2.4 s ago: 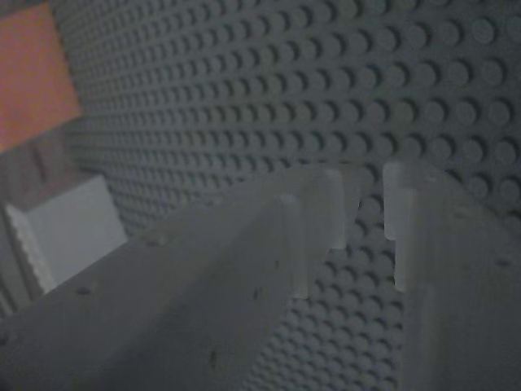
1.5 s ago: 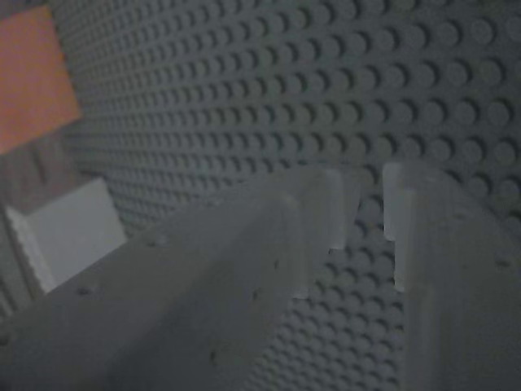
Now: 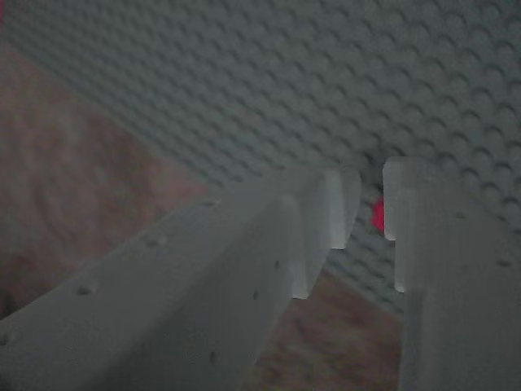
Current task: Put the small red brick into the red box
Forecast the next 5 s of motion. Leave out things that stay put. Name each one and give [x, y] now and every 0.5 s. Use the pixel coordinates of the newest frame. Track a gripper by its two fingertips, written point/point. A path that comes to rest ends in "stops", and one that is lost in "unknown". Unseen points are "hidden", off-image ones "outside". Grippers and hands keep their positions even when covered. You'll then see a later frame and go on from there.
small red brick: [394, 213] [337, 138] [279, 63] [280, 86] [294, 134] [307, 173] [312, 176] [317, 180] [327, 189] [339, 199] [352, 210]
white robot gripper: [357, 186]/[388, 184] [355, 186]/[388, 184] [354, 186]/[388, 184] [309, 184]/[388, 184] [253, 181]/[388, 184] [208, 179]/[388, 184] [206, 178]/[388, 184] [204, 178]/[388, 184] [233, 177]/[389, 182] [270, 177]/[391, 179] [308, 176]/[394, 176]

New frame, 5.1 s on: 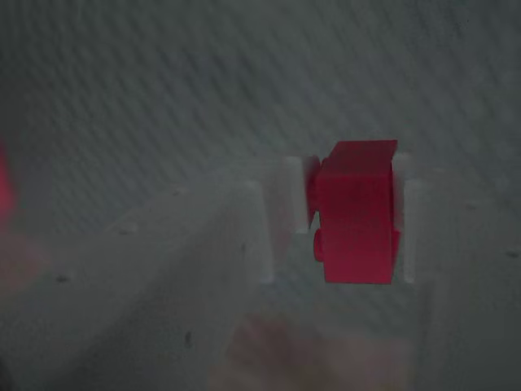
white robot gripper: [315, 176]/[394, 176] [312, 180]/[390, 181] [309, 182]/[388, 184] [309, 182]/[388, 184] [309, 182]/[388, 184] [301, 182]/[388, 184] [293, 182]/[388, 184] [338, 185]/[388, 184] [357, 186]/[388, 184] stops

